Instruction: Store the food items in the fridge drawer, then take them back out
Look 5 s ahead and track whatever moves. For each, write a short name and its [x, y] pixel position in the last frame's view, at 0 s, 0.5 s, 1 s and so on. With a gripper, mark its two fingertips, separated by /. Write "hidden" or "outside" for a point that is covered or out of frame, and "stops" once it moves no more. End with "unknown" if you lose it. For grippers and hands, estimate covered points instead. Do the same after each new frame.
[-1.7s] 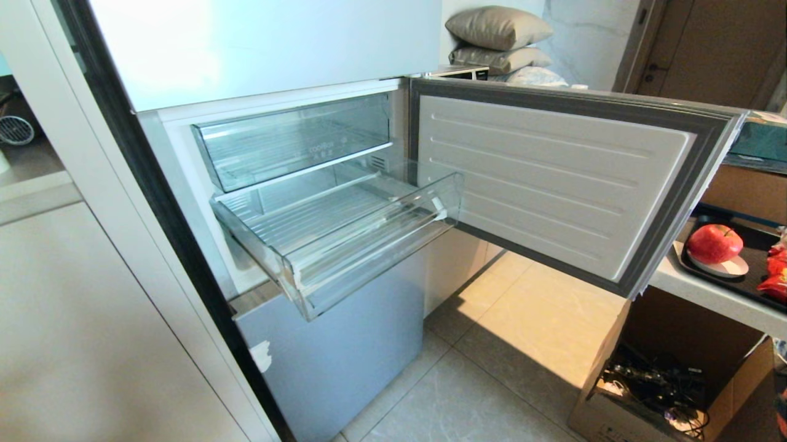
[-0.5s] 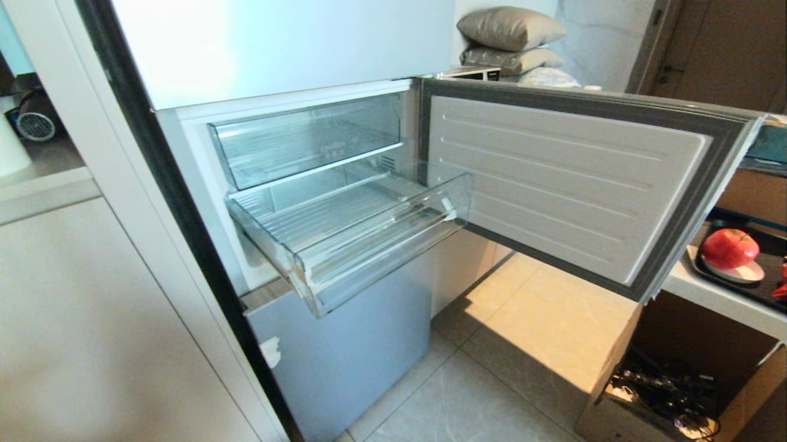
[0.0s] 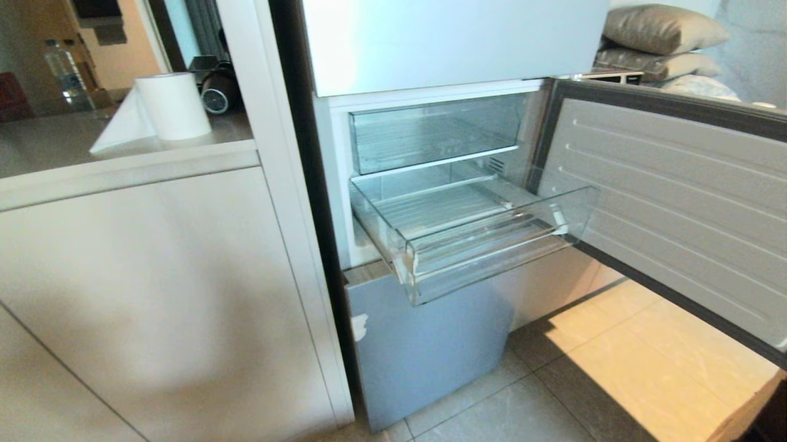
orange mandarin: hidden hidden hidden [705, 231] [582, 196] [523, 212] [512, 223] [512, 223] [512, 223] [505, 223] [498, 222]
clear plastic fridge drawer: [467, 227] [561, 238] [567, 238] [567, 238] [567, 238] [567, 238] [567, 238] [567, 238] [567, 238] [560, 237] [552, 236]
silver fridge door with white lining: [707, 211] [777, 220] [782, 221] [782, 221] [782, 221] [782, 221] [782, 221] [782, 221] [782, 221] [776, 220] [770, 220]
robot's right gripper: outside outside [783, 401]/outside [644, 191]/[688, 195] [530, 157]/[560, 160] [487, 174]/[520, 177] [508, 155]/[537, 158] [636, 189]/[637, 190] outside outside outside

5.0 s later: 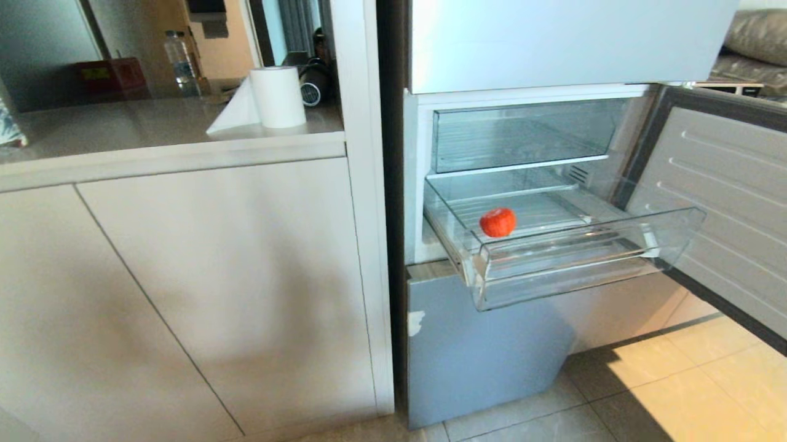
orange mandarin: [498, 222] [416, 222] [357, 221] stops
clear plastic fridge drawer: [552, 236] [457, 231] [387, 227] stops
silver fridge door with white lining: [770, 220] [685, 203] [622, 190] stops
robot's right gripper: outside outside outside outside outside outside outside [751, 226]/outside [755, 233]/outside outside outside

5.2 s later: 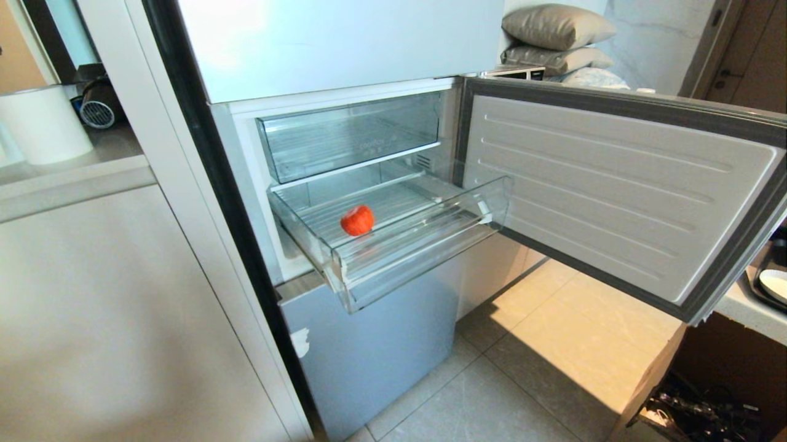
orange mandarin: [357, 221] [357, 221] [357, 221] [433, 219] [477, 221] [511, 224] stops
red apple: hidden hidden hidden hidden hidden [780, 400] [683, 229] [608, 198] [577, 213] [567, 233] [567, 233]
clear plastic fridge drawer: [387, 227] [387, 227] [387, 227] [474, 229] [526, 234] [566, 239] stops
silver fridge door with white lining: [622, 190] [622, 190] [622, 190] [711, 210] [753, 217] [780, 221] stops
robot's right gripper: outside outside outside outside outside [751, 378]/outside [634, 177]/[676, 180] [566, 164]/[599, 168] [537, 176]/[572, 181] [557, 153]/[594, 161] [633, 243]/[634, 243]

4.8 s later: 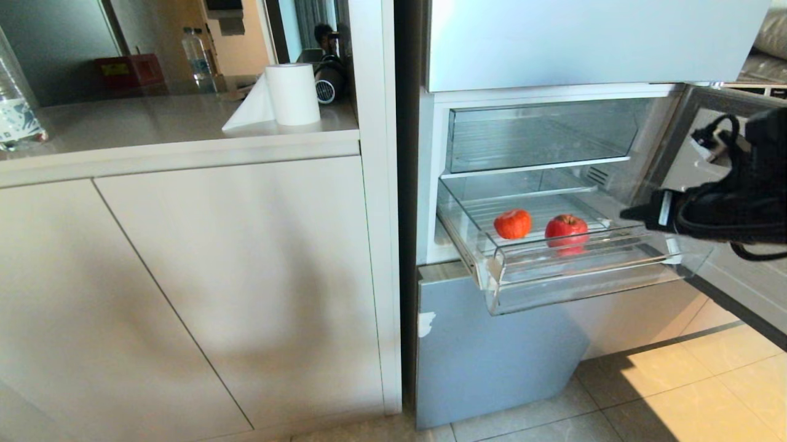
orange mandarin: [513, 225] [513, 225] [498, 212] [483, 198] [470, 185] [470, 185] [470, 185] [470, 185] [465, 185] [392, 186] [341, 188]
red apple: [567, 233] [567, 233] [550, 220] [531, 205] [516, 193] [518, 195] [517, 194] [521, 195] [517, 195] [442, 191] [390, 190]
clear plastic fridge drawer: [568, 239] [568, 239] [555, 226] [541, 211] [529, 199] [529, 199] [529, 199] [529, 199] [523, 198] [439, 195] [383, 195]
silver fridge door with white lining: [782, 221] [782, 221] [782, 221] [782, 221] [782, 221] [782, 221] [782, 221] [782, 221] [776, 222] [703, 209] [646, 196]
robot's right gripper: [603, 195]/[624, 199] [630, 265]/[631, 265] [567, 242]/[568, 243] [506, 199]/[507, 200] [534, 223]/[535, 224] [693, 282]/[694, 282] outside outside outside outside outside

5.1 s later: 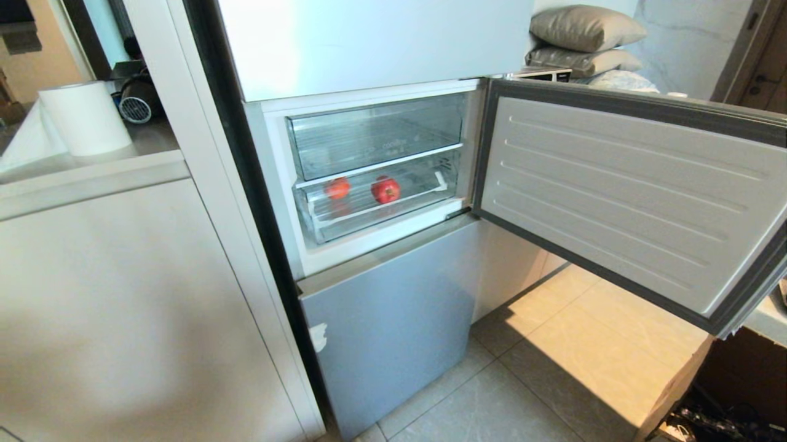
silver fridge door with white lining: [641, 195] [641, 195] [641, 195] [641, 195] [641, 195] [641, 198] [630, 213] [598, 227] [531, 231] [460, 219] [406, 193]
robot's right gripper: outside outside outside outside outside outside outside outside [609, 162]/[609, 163] [459, 153]/[460, 154] [361, 136]/[362, 136]

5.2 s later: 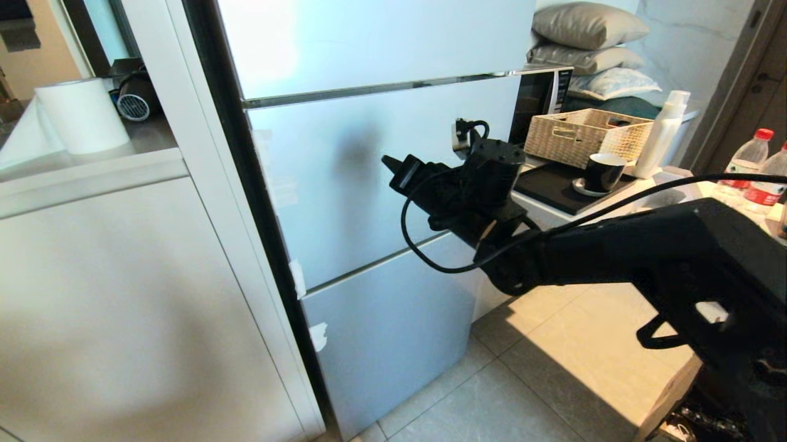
robot's left gripper: outside outside outside outside outside outside outside outside [101, 236]/[102, 234] [182, 156]/[182, 154] [237, 167]/[237, 165]
robot's right gripper: [365, 142]/[366, 143] [541, 212]/[542, 213] [767, 417]/[769, 417] outside outside outside stops

